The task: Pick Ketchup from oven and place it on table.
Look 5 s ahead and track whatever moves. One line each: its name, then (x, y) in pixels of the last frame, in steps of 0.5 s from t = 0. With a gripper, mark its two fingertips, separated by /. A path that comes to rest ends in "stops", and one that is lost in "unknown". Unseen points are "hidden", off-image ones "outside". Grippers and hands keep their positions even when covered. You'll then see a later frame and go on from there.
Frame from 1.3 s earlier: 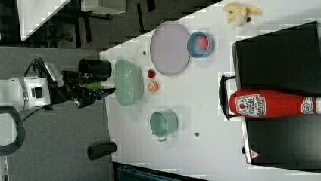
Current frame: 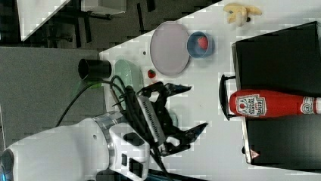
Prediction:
red ketchup bottle: (275, 103) (276, 105) (276, 107) (269, 105) (208, 82) (164, 86) (160, 90) (188, 93) (208, 95) stops
black robot gripper: (192, 87)/(208, 123) (212, 89)/(225, 121) (232, 90)/(241, 120) (242, 88)/(249, 115) (187, 72)/(193, 94) (151, 82)/(158, 97) (149, 87)/(157, 100) (173, 88)/(183, 102) (174, 86)/(185, 102) (126, 81)/(138, 94) (110, 83)/(123, 99)

